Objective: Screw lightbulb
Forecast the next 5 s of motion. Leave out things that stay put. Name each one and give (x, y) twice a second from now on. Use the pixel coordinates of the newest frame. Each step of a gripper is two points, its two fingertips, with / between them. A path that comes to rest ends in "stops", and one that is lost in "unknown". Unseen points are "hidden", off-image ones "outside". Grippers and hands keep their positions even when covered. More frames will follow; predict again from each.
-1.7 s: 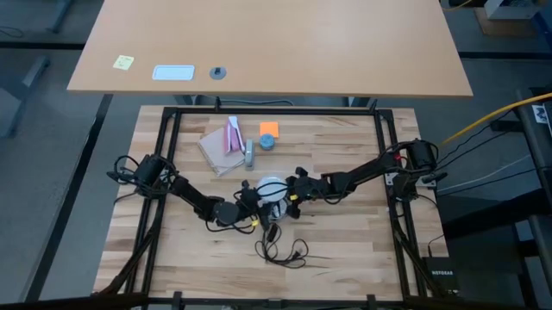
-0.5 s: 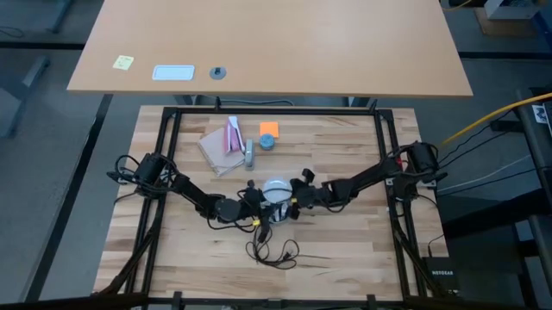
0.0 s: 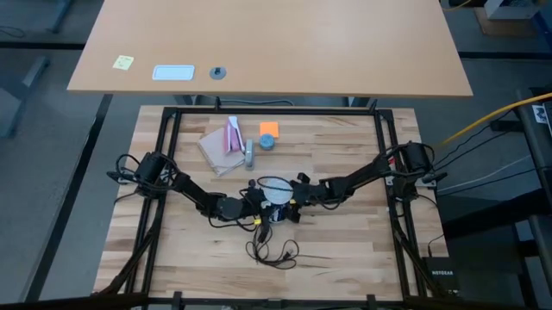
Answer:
robot's right gripper: (282, 201)/(283, 200) (283, 211)/(283, 211) (276, 213)/(276, 213) (280, 206)/(280, 206) (286, 197)/(286, 197) (284, 202)/(284, 201) (284, 201)/(284, 201) (289, 191)/(289, 191) (286, 195)/(286, 194) (284, 201)/(284, 201) (283, 206)/(284, 206)

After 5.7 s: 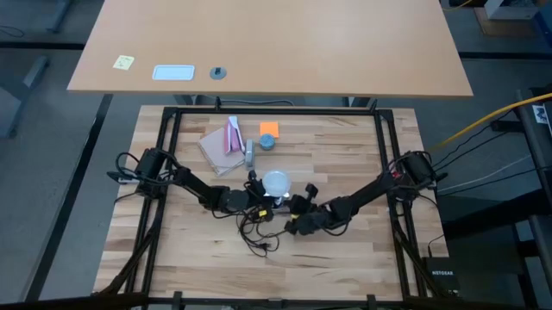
robot's right gripper: (285, 202)/(285, 202) (286, 189)/(286, 189) (289, 187)/(289, 187) (287, 199)/(288, 199) (285, 203)/(285, 203) (284, 204)/(284, 204) (281, 208)/(282, 208) (285, 203)/(285, 202) (281, 198)/(281, 198) stops

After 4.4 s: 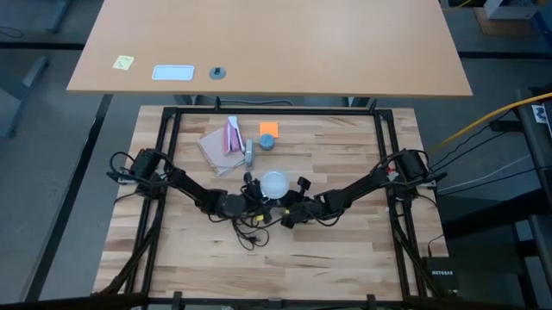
robot's left gripper: (277, 184)/(282, 195) (271, 184)/(278, 193) (273, 185)/(278, 192) (274, 186)/(277, 191) (275, 189)/(278, 195) (278, 194)/(280, 200) (277, 192)/(280, 197) (276, 190)/(278, 194) (274, 189)/(278, 196) (276, 192)/(281, 203) (272, 195)/(277, 206)
robot's right gripper: (281, 199)/(281, 198) (281, 199)/(282, 199) (281, 199)/(281, 199) (282, 198)/(282, 198) (289, 192)/(289, 192) (291, 188)/(291, 187) (289, 200)/(289, 200) (282, 207)/(282, 207) stops

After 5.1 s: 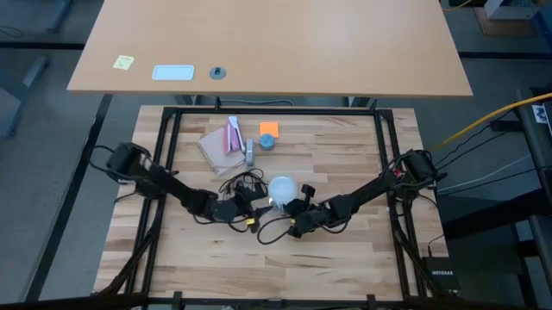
robot's left gripper: (268, 196)/(272, 206) (239, 190)/(245, 196) (264, 192)/(269, 198) (275, 194)/(279, 204) (283, 189)/(287, 199) (283, 189)/(286, 195) (283, 190)/(286, 196) (283, 193)/(286, 200) stops
robot's right gripper: (286, 207)/(286, 206) (285, 206)/(285, 206) (284, 206)/(284, 206) (284, 207)/(284, 206) (284, 207)/(284, 206) (284, 206)/(284, 206) (294, 195)/(294, 195) (295, 191)/(295, 190) (292, 203)/(292, 202) (291, 208)/(291, 207) (295, 191)/(295, 190)

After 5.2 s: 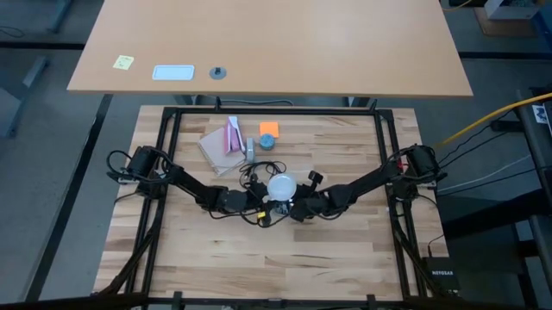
white globe lightbulb: (281, 188) (282, 187) (282, 186) (283, 186) (281, 186) (279, 194) (278, 198) (277, 201) (278, 197) stops
robot's right gripper: (294, 190)/(294, 190) (288, 205)/(288, 205) (287, 198)/(287, 198) (287, 197)/(287, 197) (287, 198)/(287, 197) (291, 195)/(291, 195) (287, 192)/(287, 192) (287, 200)/(287, 200) (285, 216)/(286, 216) (281, 211)/(282, 210) (294, 190)/(294, 190)

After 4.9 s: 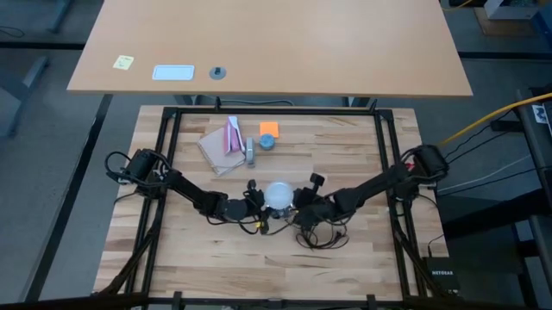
robot's right gripper: (294, 191)/(294, 191) (287, 200)/(287, 199) (282, 215)/(283, 215) (293, 200)/(293, 200) (288, 190)/(288, 190) (288, 205)/(288, 205) (283, 207)/(283, 207) (293, 190)/(293, 190) (286, 199)/(286, 199) (286, 208)/(286, 207) (283, 213)/(283, 212)

